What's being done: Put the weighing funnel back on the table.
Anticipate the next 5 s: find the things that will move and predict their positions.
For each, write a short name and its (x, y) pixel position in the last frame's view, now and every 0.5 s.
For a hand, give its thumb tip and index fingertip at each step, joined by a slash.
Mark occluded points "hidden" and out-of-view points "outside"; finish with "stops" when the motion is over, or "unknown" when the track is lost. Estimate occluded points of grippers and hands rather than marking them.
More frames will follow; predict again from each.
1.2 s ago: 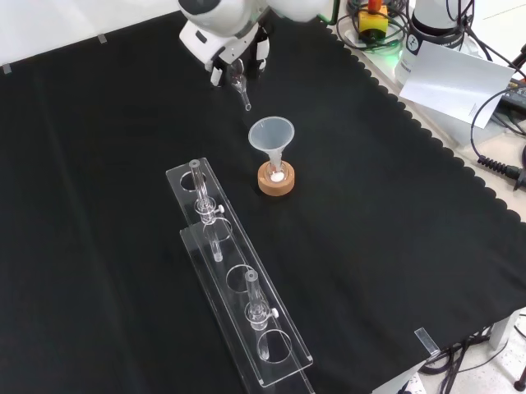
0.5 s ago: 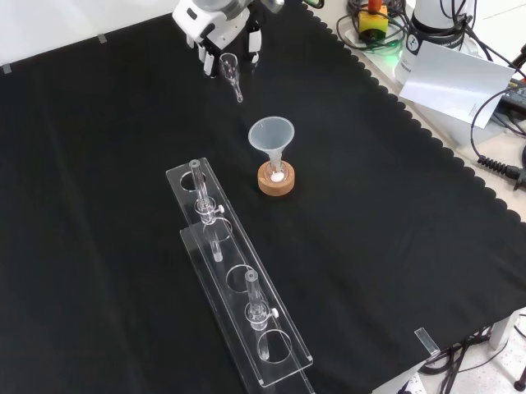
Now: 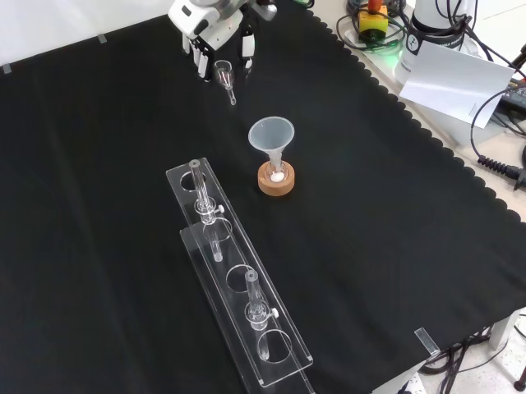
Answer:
glass weighing funnel: (226, 80) (227, 95) (227, 110) (228, 124) (228, 134) (229, 140) (229, 143) stops
five-fingered robot hand: (242, 75)/(213, 79) (242, 90)/(214, 94) (242, 106)/(215, 110) (242, 121)/(216, 125) (242, 130)/(216, 134) (242, 136)/(217, 141) (242, 139)/(216, 144) (242, 139)/(216, 144) (242, 138)/(216, 144) (242, 138)/(214, 144) (242, 138)/(210, 145)

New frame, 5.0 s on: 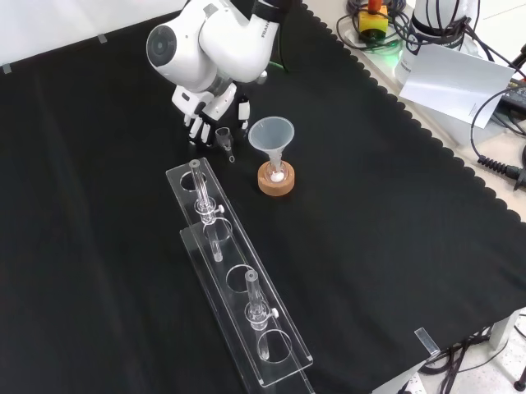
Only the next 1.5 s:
five-fingered robot hand: (242, 138)/(210, 145) (244, 131)/(196, 145) (243, 108)/(192, 117) (242, 85)/(188, 88)

